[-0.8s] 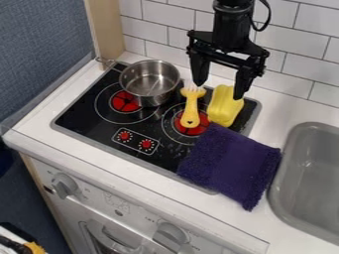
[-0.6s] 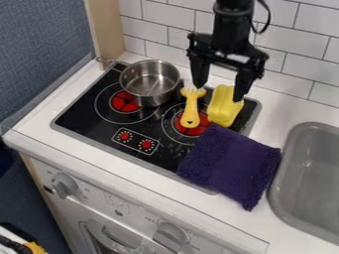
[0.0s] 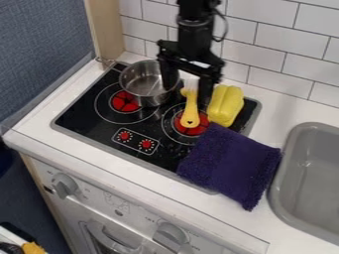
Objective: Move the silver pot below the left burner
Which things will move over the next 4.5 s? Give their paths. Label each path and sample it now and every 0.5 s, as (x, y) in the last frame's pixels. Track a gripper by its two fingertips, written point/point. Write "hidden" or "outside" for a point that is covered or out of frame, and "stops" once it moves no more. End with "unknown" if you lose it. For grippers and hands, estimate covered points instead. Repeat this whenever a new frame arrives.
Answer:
silver pot: (149, 83) (149, 84) (149, 85) (148, 87) (147, 89) (121, 96) (95, 103) (87, 108) (91, 112) (94, 115)
black robot gripper: (168, 90)/(203, 104) (149, 91)/(179, 104) (147, 98)/(171, 110) (154, 94)/(168, 104) (160, 91)/(166, 97) (134, 99)/(139, 105) (108, 107)/(113, 114) (98, 109)/(108, 119) (99, 107)/(118, 122) (100, 105)/(126, 125)

